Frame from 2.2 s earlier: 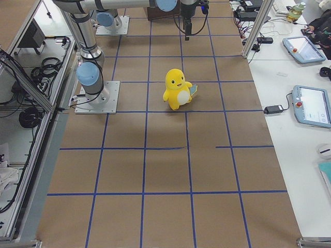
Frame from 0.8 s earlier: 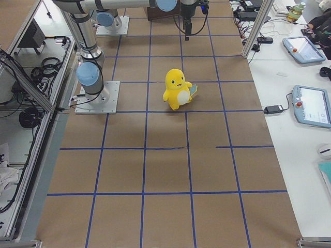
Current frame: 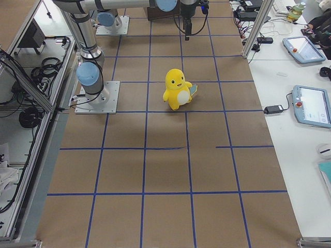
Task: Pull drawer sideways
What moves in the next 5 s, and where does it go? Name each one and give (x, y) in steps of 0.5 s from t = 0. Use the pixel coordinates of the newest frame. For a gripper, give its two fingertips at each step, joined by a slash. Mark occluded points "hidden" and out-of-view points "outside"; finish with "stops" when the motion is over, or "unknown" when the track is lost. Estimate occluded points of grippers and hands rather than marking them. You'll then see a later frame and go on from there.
robot's left gripper: outside outside/(182, 2) (181, 0)/(183, 9) (181, 3)/(183, 13) (180, 2)/(182, 12) (179, 2)/(180, 12) (177, 3)/(179, 13) (177, 2)/(178, 11) stops

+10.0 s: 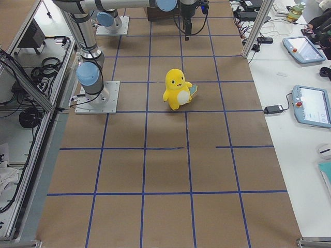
dark wooden drawer: (168, 10) (169, 10) (170, 10) (171, 10) (172, 10) (173, 10) stops
robot's left gripper: (176, 5)/(176, 7) (176, 6)/(176, 8) (176, 6)/(176, 8) (177, 7)/(177, 9) (177, 8)/(177, 10) (177, 9)/(177, 11) (178, 9)/(178, 11) (178, 9)/(179, 11) (179, 10)/(179, 12) stops

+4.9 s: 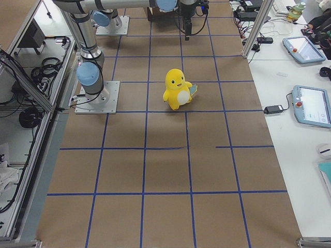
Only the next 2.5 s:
robot's left gripper: (179, 10)/(180, 14) (180, 5)/(182, 16) outside/(186, 10) outside outside outside

